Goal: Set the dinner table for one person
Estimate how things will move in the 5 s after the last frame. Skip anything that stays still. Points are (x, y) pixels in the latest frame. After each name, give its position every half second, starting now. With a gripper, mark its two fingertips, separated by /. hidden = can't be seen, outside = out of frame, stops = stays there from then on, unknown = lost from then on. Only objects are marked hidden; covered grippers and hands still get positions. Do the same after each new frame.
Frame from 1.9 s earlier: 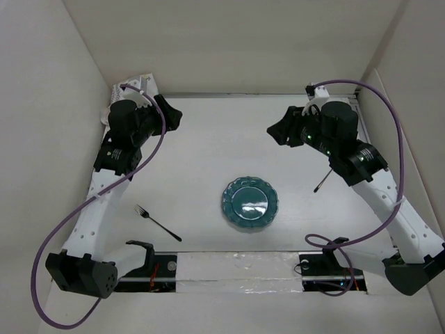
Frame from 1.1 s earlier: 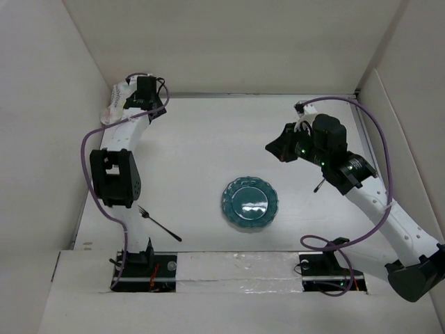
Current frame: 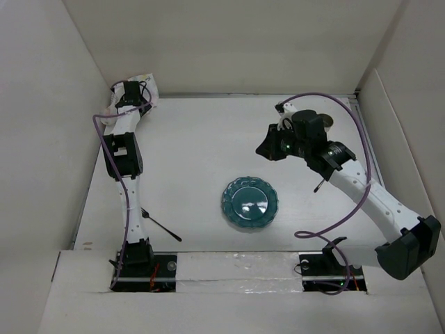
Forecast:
animal print cloth placemat: (130, 99) (133, 106) (219, 139) (241, 145) (241, 144) (241, 144) (240, 142) (229, 110) (226, 107) (226, 117) (229, 138)
robot's left gripper: (135, 118)/(144, 110) (150, 116)/(151, 115) (227, 120)/(238, 115) (218, 150)/(225, 149) (238, 163)/(251, 164) (242, 166)/(254, 169) (242, 157)/(243, 158) (185, 89)/(187, 88) (177, 63)/(178, 62) (160, 130)/(169, 123) (204, 150)/(209, 150)
robot's right gripper: (256, 150)/(256, 150) (256, 143)/(256, 143) (259, 130)/(272, 130) (271, 147)/(271, 147) (273, 150)/(284, 154) (273, 148)/(279, 150) (274, 145)/(274, 145) (287, 94)/(287, 94) (297, 29)/(297, 29) (279, 138)/(279, 138) (281, 146)/(281, 146)

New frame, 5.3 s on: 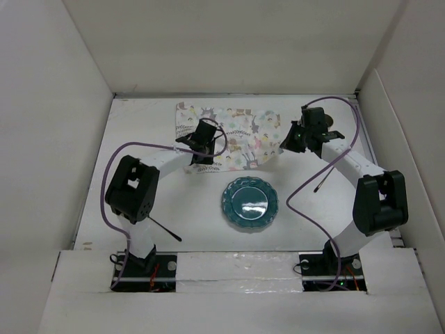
animal print cloth placemat: (229, 138) (230, 138) (232, 138) (235, 134) (231, 119) (229, 104) (229, 122) (231, 138) (235, 150) (234, 154) (234, 155)
robot's left gripper: (202, 159)/(209, 160) (206, 158)/(215, 160) (209, 158)/(211, 158) (168, 122)/(169, 121) (135, 69)/(136, 68) (149, 53)/(150, 52) (160, 128)/(161, 127) (167, 167)/(168, 166) (163, 179)/(165, 178) (161, 186)/(165, 183) (162, 160)/(164, 158)
robot's right gripper: (281, 146)/(281, 146) (282, 146)/(282, 146) (284, 147)/(284, 147) (291, 140)/(291, 140) (318, 65)/(318, 65) (309, 50)/(309, 50) (297, 119)/(297, 119) (300, 157)/(300, 157) (307, 176)/(307, 176) (307, 181)/(309, 183) (291, 172)/(291, 172)

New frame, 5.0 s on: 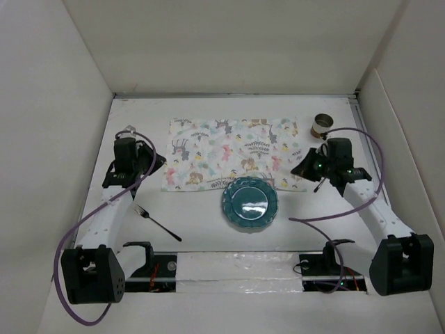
teal plate: (250, 202) (250, 202) (247, 200) (250, 181) (235, 141) (231, 144) (230, 152) stops
metal cup with brown base: (321, 126) (321, 126) (321, 126) (321, 126) (321, 126) (321, 126) (321, 126) (321, 126) (321, 125) (310, 118) (282, 112)
robot's left gripper: (162, 160)/(164, 158) (174, 151)/(180, 148) (194, 150)/(200, 148) (193, 147)/(199, 146) (190, 134)/(196, 132) (189, 136)/(195, 135) (187, 135)/(193, 133) (187, 122)/(190, 122) (201, 130)/(211, 132) stops
robot's right gripper: (291, 172)/(291, 172) (266, 202)/(276, 207) (266, 205)/(266, 205) (271, 173)/(271, 173) (252, 138)/(252, 138) (247, 148)/(247, 148) (251, 153)/(260, 159) (323, 109)/(325, 112) (331, 128)/(333, 130) (320, 114)/(320, 114) (293, 114)/(293, 114)

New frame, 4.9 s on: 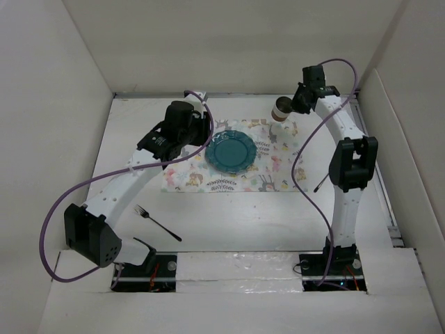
metal cup with brown base: (282, 109) (283, 120) (284, 123) (284, 123) (284, 123) (284, 123) (284, 123) hidden hidden hidden hidden
dark metal spoon: (330, 173) (330, 173) (330, 173) (330, 173) (330, 173) (330, 173) (323, 160) (273, 141) (266, 153) (266, 158) (266, 158)
robot's left gripper: (202, 132)/(211, 134) (202, 134)/(211, 136) (202, 134)/(211, 136) (210, 135)/(212, 136) (215, 146)/(220, 147) (215, 148)/(219, 150) (214, 146)/(219, 147) (202, 132)/(211, 131) (184, 146)/(196, 142) (158, 177)/(167, 170) (155, 208)/(162, 201)
robot's right gripper: (294, 110)/(294, 110) (294, 120)/(294, 120) (291, 120)/(299, 124) (341, 153)/(342, 154) (330, 170)/(335, 175) (331, 172)/(331, 173) (330, 154)/(330, 154) (274, 138)/(274, 138) (266, 152)/(266, 152) (262, 154)/(270, 155) (256, 144)/(269, 144)

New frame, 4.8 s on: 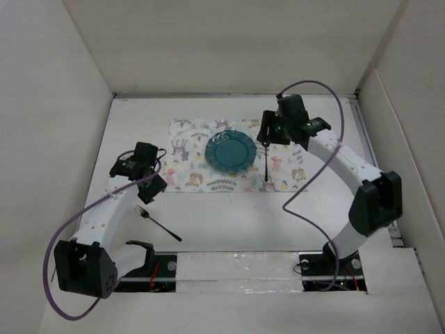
dark metal fork: (158, 223) (158, 223) (158, 223) (158, 223) (158, 223) (163, 209) (177, 174) (188, 150) (191, 151) (194, 158) (194, 159)
robot's left gripper: (153, 198)/(161, 191) (154, 220)/(162, 213) (152, 151)/(158, 143) (149, 125)/(158, 119) (155, 129)/(164, 123) (157, 129)/(165, 123) (155, 129)/(164, 123) (157, 134)/(165, 128) (158, 138)/(167, 132) stops
robot's right gripper: (258, 139)/(271, 141) (257, 148)/(270, 148) (209, 192)/(209, 192) (163, 222)/(170, 215) (147, 222)/(154, 214) (152, 220)/(152, 220) (174, 163)/(174, 163) (191, 138)/(191, 138) (193, 147)/(193, 147) (194, 151)/(196, 151) (186, 141)/(201, 143)

